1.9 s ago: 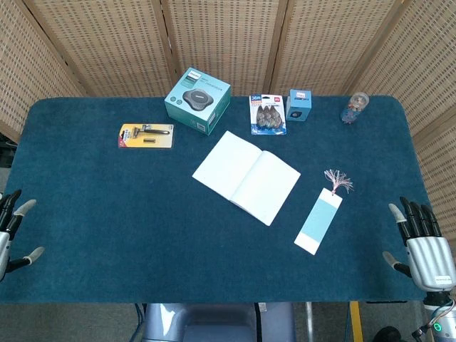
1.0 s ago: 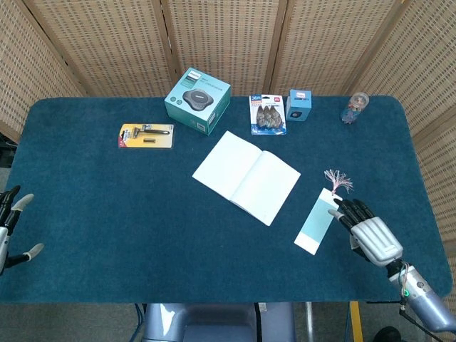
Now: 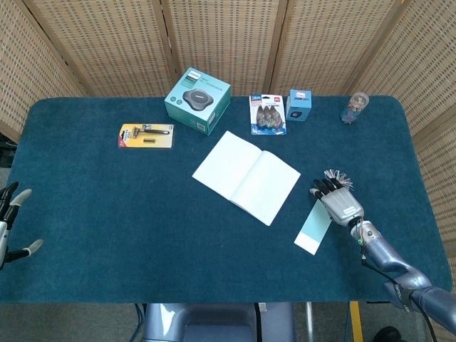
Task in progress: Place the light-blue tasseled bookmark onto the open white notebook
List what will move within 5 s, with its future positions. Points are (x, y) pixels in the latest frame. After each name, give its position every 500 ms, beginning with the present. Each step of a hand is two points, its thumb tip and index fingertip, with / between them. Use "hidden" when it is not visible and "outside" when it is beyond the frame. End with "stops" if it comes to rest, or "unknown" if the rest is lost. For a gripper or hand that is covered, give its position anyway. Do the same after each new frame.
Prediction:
light-blue tasseled bookmark: (320, 218) (320, 218) (322, 219) (328, 222) (338, 227) stops
left robot hand: (42, 241)/(31, 190) (43, 242)/(33, 192) (44, 242)/(33, 192) (46, 243)/(36, 192) (48, 244)/(39, 194) (48, 245)/(39, 194) (49, 245)/(41, 195) stops
right robot hand: (326, 211)/(311, 190) (331, 204)/(319, 189) (335, 202)/(327, 191) (345, 204)/(341, 195) (363, 215)/(360, 207) (369, 220)/(365, 211) (364, 241)/(341, 202) (348, 245)/(324, 216) (341, 245)/(318, 219) (339, 245)/(315, 221) (337, 245)/(314, 222)

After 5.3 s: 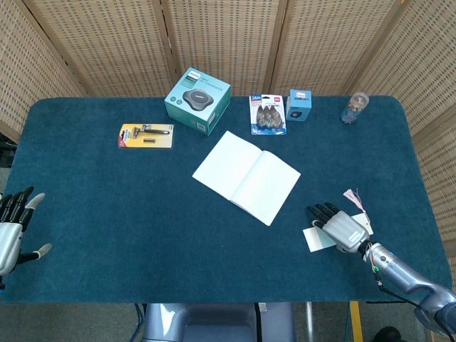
light-blue tasseled bookmark: (339, 229) (339, 229) (337, 232) (332, 225) (303, 193) (259, 174) (229, 173) (218, 176) stops
left robot hand: (51, 245)/(44, 194) (51, 245)/(43, 194) (50, 246)/(43, 194) (49, 245)/(42, 194) (46, 241)/(37, 190) (41, 237)/(29, 186) (39, 234)/(25, 183) stops
right robot hand: (337, 245)/(313, 223) (336, 245)/(312, 224) (334, 246)/(310, 225) (332, 240)/(308, 218) (303, 205)/(281, 186) (258, 186)/(236, 170) (225, 187)/(202, 169) (215, 190)/(190, 169) (221, 196)/(194, 170) (222, 206)/(200, 180) (226, 205)/(209, 184)

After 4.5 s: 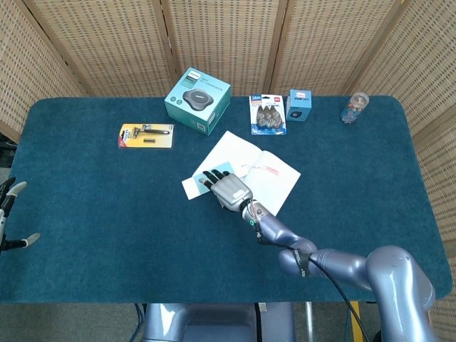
light-blue tasseled bookmark: (217, 177) (217, 177) (230, 170) (237, 166) stops
right robot hand: (222, 206)/(200, 180) (226, 205)/(210, 184) (241, 198)/(227, 178) (250, 195)/(236, 175) (255, 197)/(240, 176) (252, 196)/(235, 175) (249, 196)/(232, 174) (248, 198)/(233, 178) (248, 201)/(234, 181) (249, 198)/(232, 176) (269, 190)/(248, 158)

